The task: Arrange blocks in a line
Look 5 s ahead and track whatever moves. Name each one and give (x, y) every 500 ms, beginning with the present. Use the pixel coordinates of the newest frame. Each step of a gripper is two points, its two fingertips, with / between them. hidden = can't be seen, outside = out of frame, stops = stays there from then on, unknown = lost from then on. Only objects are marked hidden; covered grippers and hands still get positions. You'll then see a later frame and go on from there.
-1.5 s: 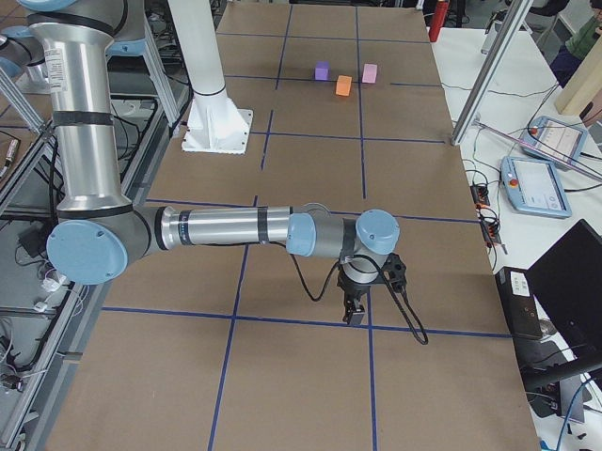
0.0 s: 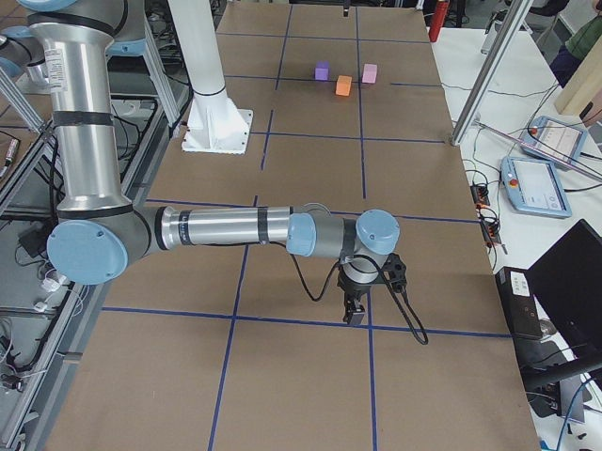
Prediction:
orange block: (343, 86) (343, 86) (343, 86) (343, 86) (343, 86) (343, 86) (343, 86) (343, 86) (344, 85) (347, 75) (350, 59)
left gripper: (345, 16)/(347, 8) (343, 38)/(346, 30) (342, 61)/(344, 52) (341, 78)/(343, 69) (341, 81)/(344, 72) (341, 84)/(344, 75) (341, 87)/(344, 78) (341, 90)/(344, 82) (341, 90)/(344, 82) (344, 79)/(347, 72) (347, 63)/(350, 56)

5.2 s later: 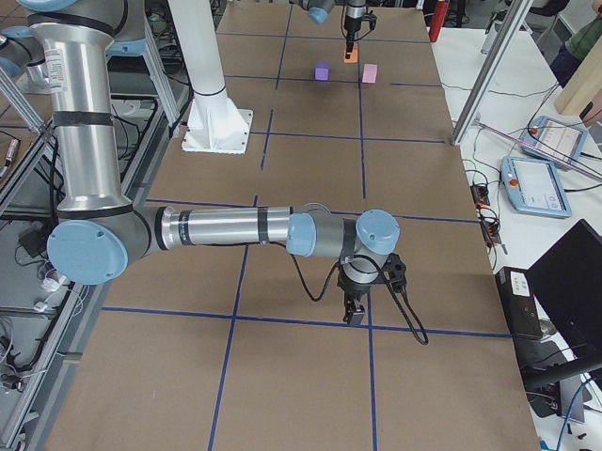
orange block: (351, 54) (349, 60) (348, 66) (346, 70) stops
left gripper: (348, 58)/(351, 51) (347, 65)/(349, 57) (345, 71)/(348, 64) (344, 74)/(346, 67) (343, 76)/(346, 68) (343, 76)/(346, 68) (343, 76)/(346, 67) (346, 68)/(349, 59) (350, 58)/(352, 49) (353, 51)/(355, 41) outside

